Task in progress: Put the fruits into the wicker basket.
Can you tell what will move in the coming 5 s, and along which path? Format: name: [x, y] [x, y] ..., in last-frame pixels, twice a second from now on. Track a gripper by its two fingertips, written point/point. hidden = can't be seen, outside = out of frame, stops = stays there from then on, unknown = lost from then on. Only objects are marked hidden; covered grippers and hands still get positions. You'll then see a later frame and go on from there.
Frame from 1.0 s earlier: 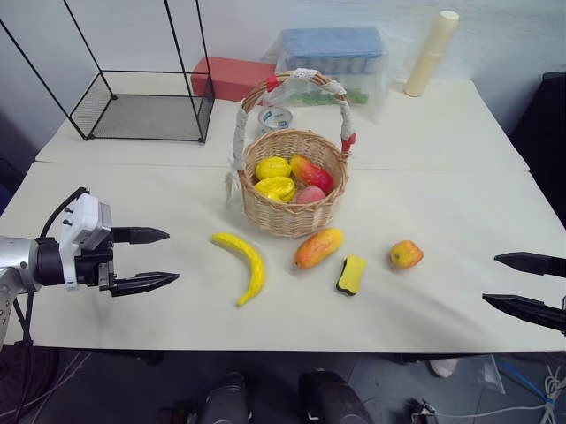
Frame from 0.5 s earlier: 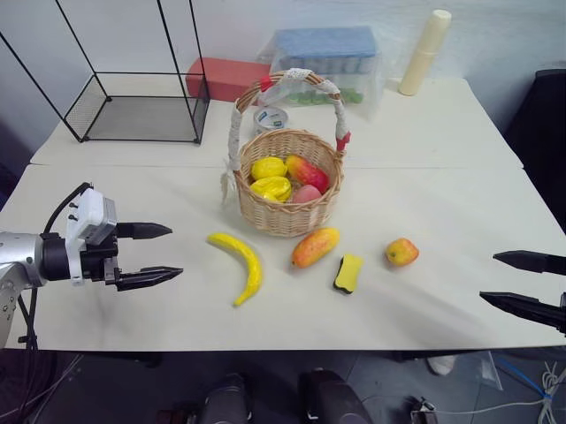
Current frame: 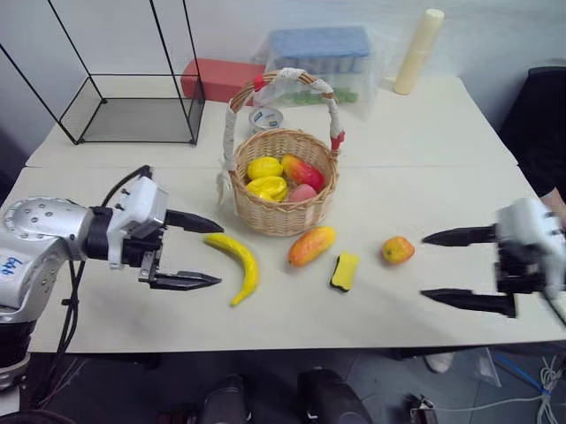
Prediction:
yellow and black sponge: [344, 272] [347, 271] [344, 276] [408, 247] [458, 281] [484, 298] [491, 302] [487, 300] stops
yellow banana: [241, 263] [242, 262] [240, 261] [246, 261] [242, 261] [245, 261] [250, 261] [258, 258] [277, 231] [290, 181] [286, 170]
wicker basket: [283, 167] [285, 165] [280, 166] [290, 166] [284, 166] [288, 165] stops
left gripper: [224, 230]/[222, 280] [249, 238]/[241, 290] [250, 232]/[244, 283] [266, 222]/[262, 275] [272, 216]/[271, 267] [258, 223]/[251, 269] [249, 235]/[235, 268] [252, 237]/[248, 257] [266, 212]/[271, 227] [286, 169]/[290, 175] [265, 200]/[260, 230]
right gripper: [422, 240]/[420, 292] [336, 250]/[355, 292] [337, 262]/[352, 283] [414, 234]/[415, 255] [485, 250]/[463, 279] [456, 237]/[442, 281] [392, 224]/[392, 283] [394, 225]/[389, 282] [395, 222]/[387, 278] [394, 217]/[383, 271] [372, 220]/[363, 272]

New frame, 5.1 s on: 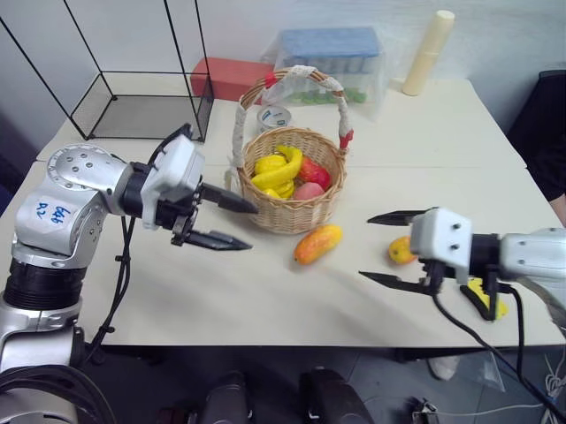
yellow banana: [284, 170] [279, 170] [280, 169] [276, 167] [278, 166] [278, 167] [278, 167] [275, 166] [272, 165] [269, 164] [286, 160]
orange mango: [317, 244] [317, 234] [315, 221] [294, 157] [283, 187] [285, 187] [287, 188] [283, 188] [280, 187] [277, 187] [291, 181]
small yellow-red apple: [404, 250] hidden hidden [397, 247] [399, 247] [398, 247] [397, 248] [388, 242] [352, 209] [317, 176] [328, 168]
wicker basket: [291, 164] [287, 164] [287, 164] [281, 164] [283, 161] [283, 164] [283, 164] [281, 164] [278, 163] [275, 161] [293, 156]
left gripper: [258, 210]/[252, 246] [257, 224]/[248, 257] [252, 213]/[248, 246] [240, 196]/[242, 226] [250, 190]/[252, 221] [278, 193]/[275, 230] [289, 193]/[282, 246] [280, 185]/[277, 236] [268, 174]/[270, 222] [255, 162]/[263, 209] [257, 153]/[267, 199]
right gripper: [367, 221]/[358, 272] [310, 225]/[312, 265] [308, 212]/[310, 234] [298, 133]/[291, 167] [335, 157]/[321, 205] [429, 242]/[413, 280] [413, 228]/[389, 248] [394, 228]/[376, 242] [375, 178]/[350, 196] [356, 129]/[324, 150] [361, 128]/[339, 142]

